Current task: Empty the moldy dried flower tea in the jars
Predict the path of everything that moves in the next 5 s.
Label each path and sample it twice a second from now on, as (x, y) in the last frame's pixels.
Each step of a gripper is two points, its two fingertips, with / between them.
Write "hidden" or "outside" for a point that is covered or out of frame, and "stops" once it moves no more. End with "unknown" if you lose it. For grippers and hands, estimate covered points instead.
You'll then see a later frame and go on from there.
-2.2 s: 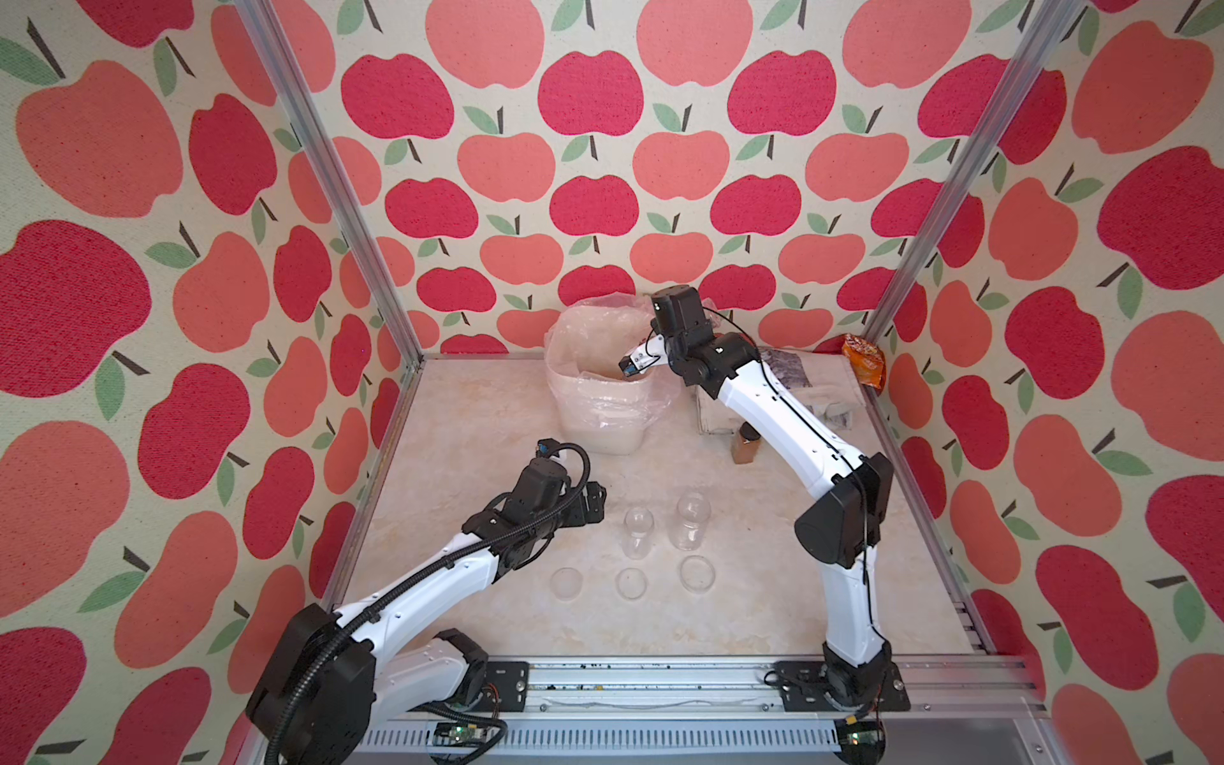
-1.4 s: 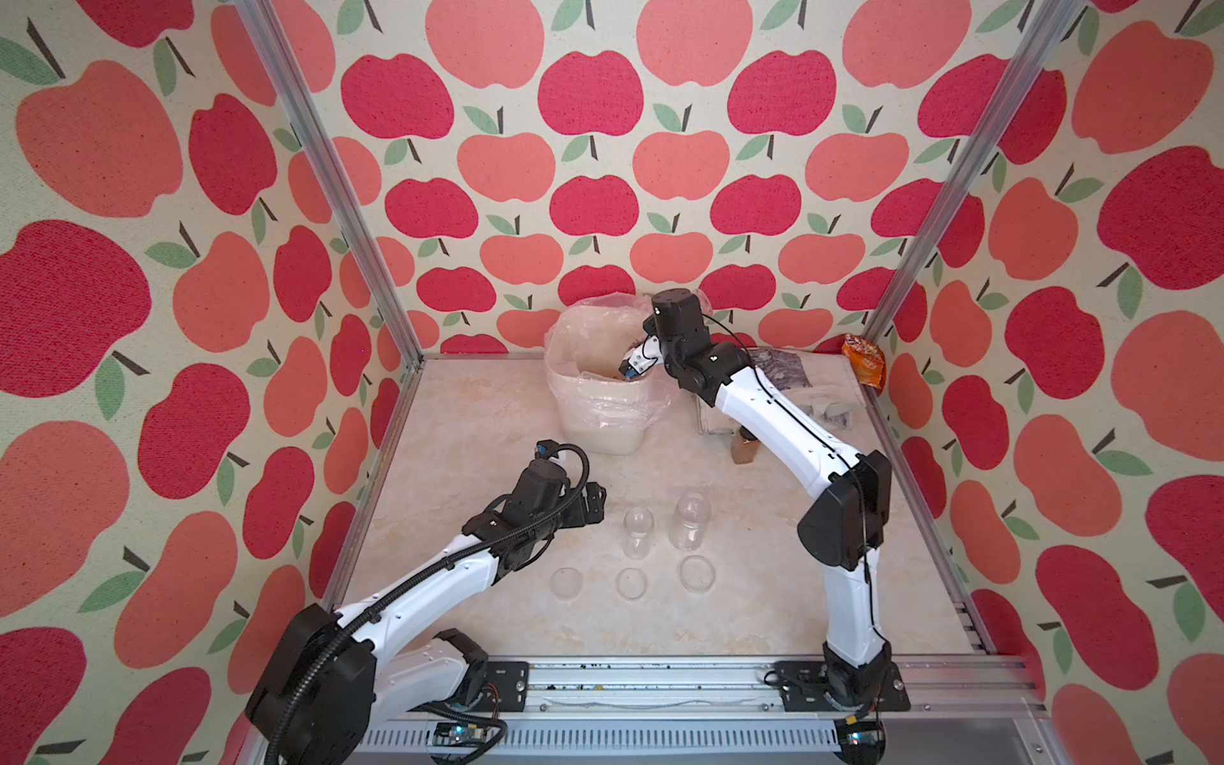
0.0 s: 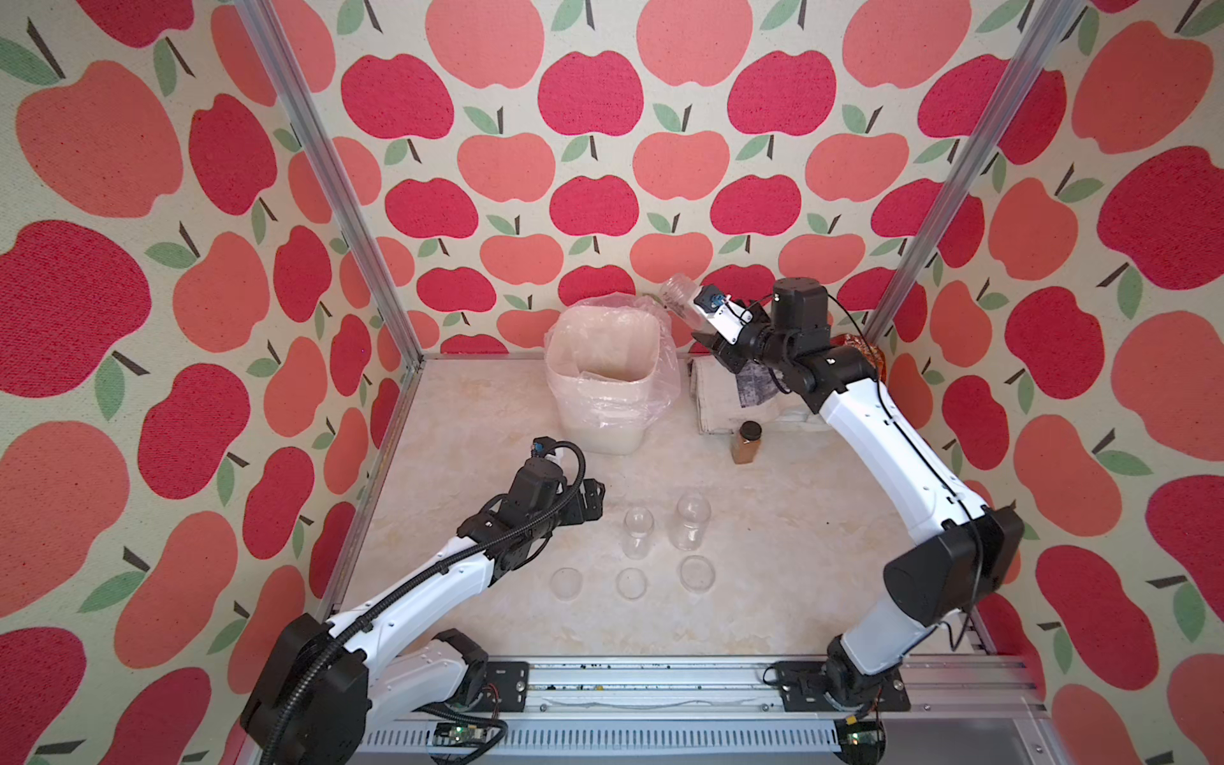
tall clear plastic jar: (685, 302) (694, 309) (677, 342) (660, 386) (653, 404) (650, 409) (650, 409) (650, 409) (650, 398) (658, 354) (672, 325)
robot's left gripper: (559, 493)/(603, 488) (559, 485)/(603, 480) (554, 462)/(597, 461) (539, 370)/(569, 366) (582, 373)/(596, 366) (625, 391)/(636, 386) (637, 396)/(640, 395) (639, 396)/(641, 394) (640, 384)/(642, 383) (629, 337)/(630, 336) (636, 315)/(638, 314)
robot's right gripper: (693, 334)/(708, 313) (684, 336)/(698, 316) (679, 365)/(691, 343) (665, 409)/(673, 384) (659, 427)/(666, 402) (656, 430)/(662, 404) (656, 430)/(662, 405) (655, 436)/(666, 399) (680, 428)/(704, 378) (706, 364)/(743, 344) (731, 317)/(732, 349)

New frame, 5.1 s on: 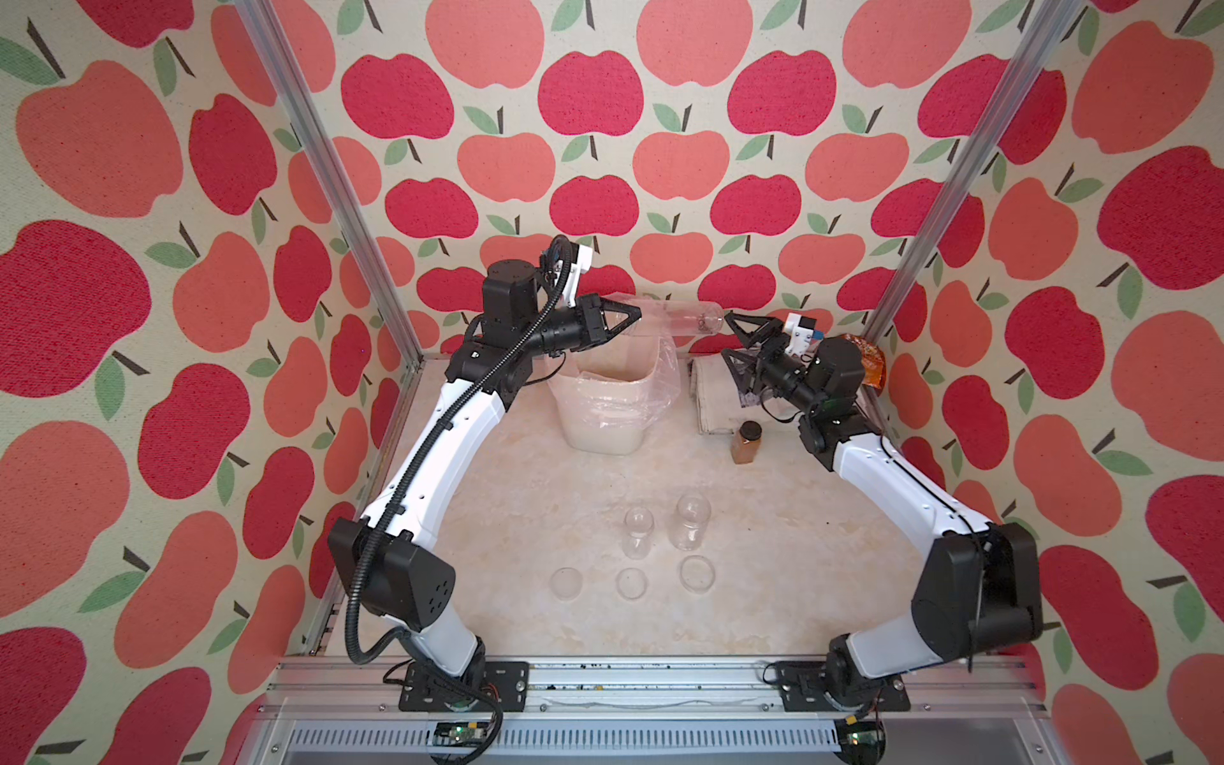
tall clear plastic jar: (675, 319) (674, 320) (672, 323) (669, 324) (667, 323) (661, 326) (647, 335) (634, 342) stops
robot's left gripper: (637, 313)/(639, 312) (640, 318)/(641, 317) (640, 323)/(642, 322) (611, 338)/(629, 326) (562, 365)/(598, 359) (535, 400)/(578, 397) (490, 415)/(538, 405) (476, 429)/(524, 415) stops
robot's right gripper: (727, 316)/(723, 350) (708, 302)/(695, 333) (706, 299)/(696, 318) (712, 299)/(704, 317) (709, 289)/(711, 306) (689, 286)/(699, 298) (658, 290)/(677, 291) (633, 303)/(655, 294) (625, 303)/(647, 291) stops

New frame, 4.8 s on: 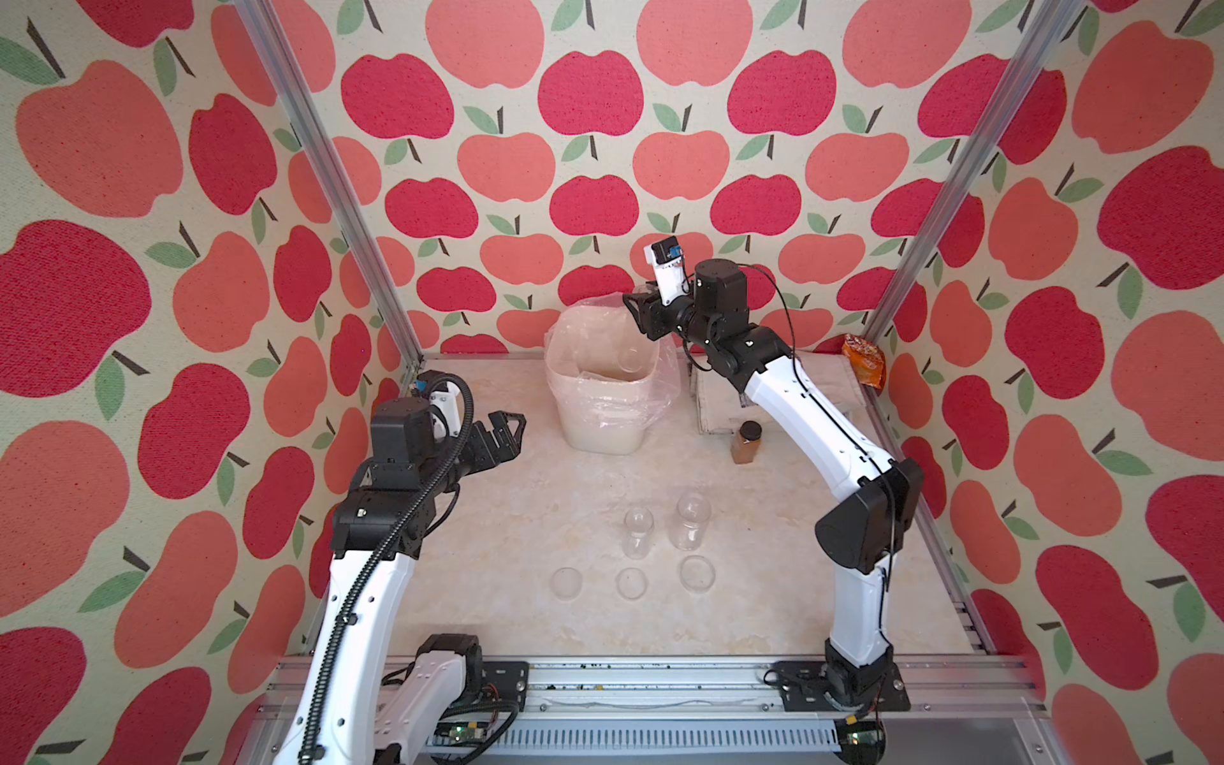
tall clear plastic jar: (633, 340) (633, 340) (625, 342) (624, 342) (624, 339) (624, 339) (624, 339) (625, 339) (627, 339) (639, 326) (657, 305)
robot's left gripper: (477, 434)/(523, 419) (481, 428)/(525, 413) (486, 426)/(528, 411) (489, 422)/(529, 406) (490, 421)/(530, 405) (494, 422)/(533, 405) (495, 421)/(533, 404) (495, 421)/(534, 404) (497, 421)/(535, 405) (506, 412)/(540, 395) (539, 373)/(550, 358)
robot's right gripper: (622, 298)/(644, 286) (623, 299)/(645, 289) (619, 302)/(642, 292) (618, 299)/(642, 288) (619, 293)/(643, 284) (621, 291)/(645, 284) (621, 291)/(646, 283) (614, 295)/(638, 288) (611, 296)/(635, 289) (646, 280)/(670, 278) (704, 259)/(713, 268)

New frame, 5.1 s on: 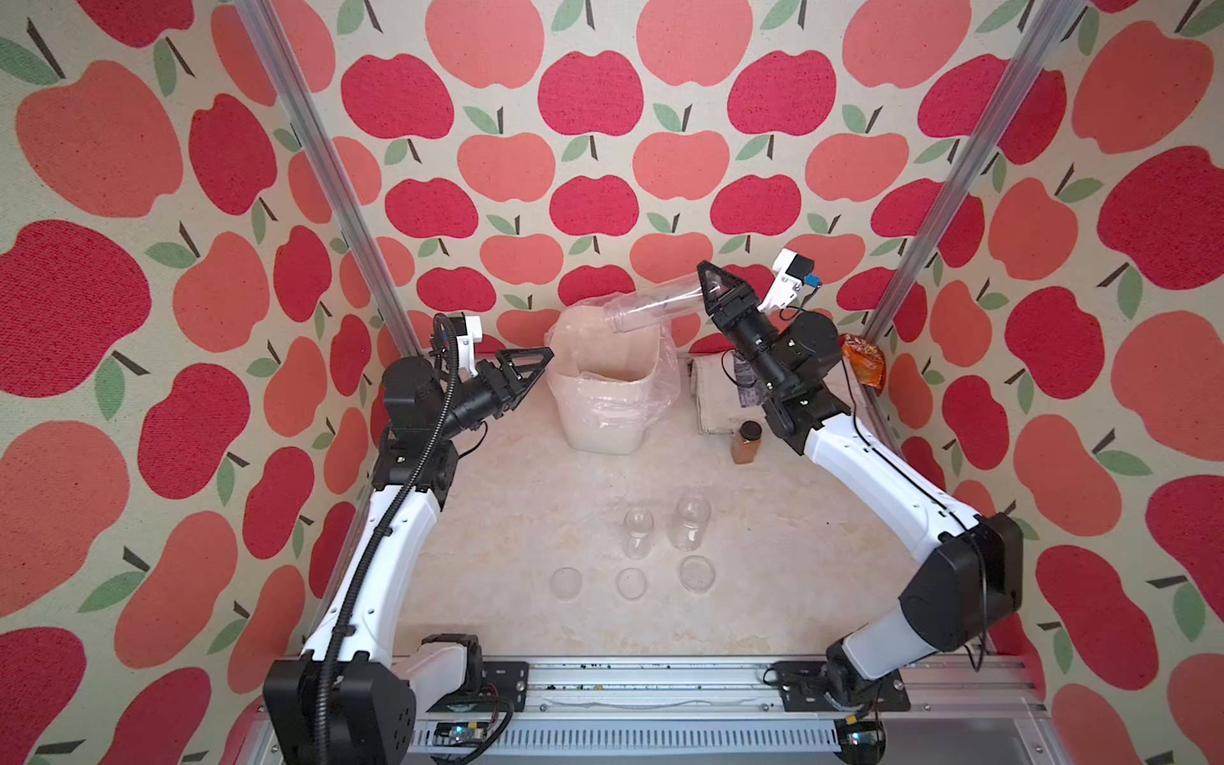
tall clear plastic jar: (660, 302) (635, 324) (618, 333) (616, 335) (601, 346) (574, 370) (566, 433) (563, 486) (571, 519) stops
robot's left gripper: (542, 367)/(550, 352) (570, 352)/(573, 340) (581, 350)/(583, 344) (589, 344)/(589, 343) (583, 357)/(584, 356) (548, 380)/(550, 380) (568, 470)/(571, 470) (570, 496)/(573, 496) (580, 508)/(582, 509) stops
robot's right gripper: (702, 263)/(709, 274) (678, 284)/(680, 297) (660, 292)/(661, 305) (661, 295)/(658, 310) (653, 297)/(656, 317) (703, 300)/(734, 307) (734, 360)/(782, 359) (749, 378)/(797, 379) (753, 383)/(800, 384) (752, 388)/(799, 389) (752, 395)/(800, 396)

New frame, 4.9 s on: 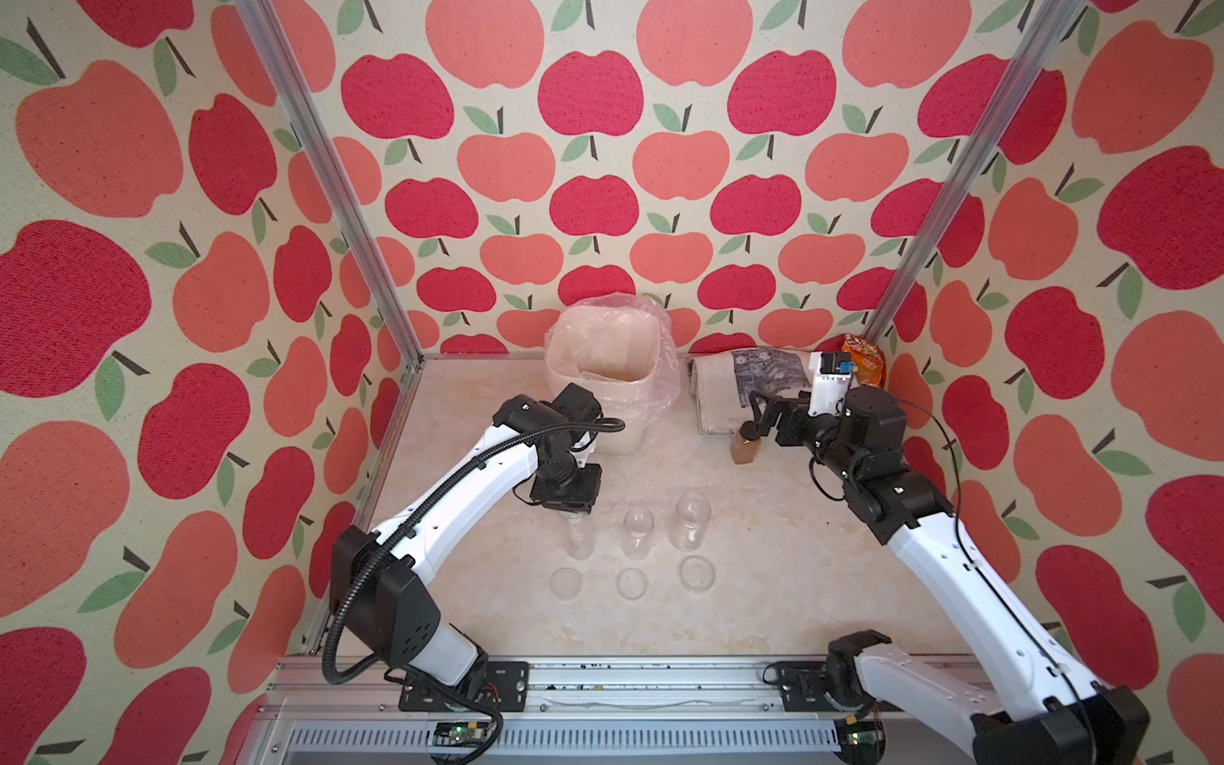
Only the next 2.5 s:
robot's left gripper: (579, 510)/(590, 511) (574, 500)/(599, 501) (480, 422)/(538, 418) (413, 471)/(465, 453) (434, 484)/(481, 471) (440, 465)/(486, 454)
robot's right gripper: (752, 394)/(799, 395) (752, 399)/(800, 398) (791, 428)/(841, 435) (804, 463)/(852, 475) (782, 461)/(828, 462) (787, 452)/(835, 454)

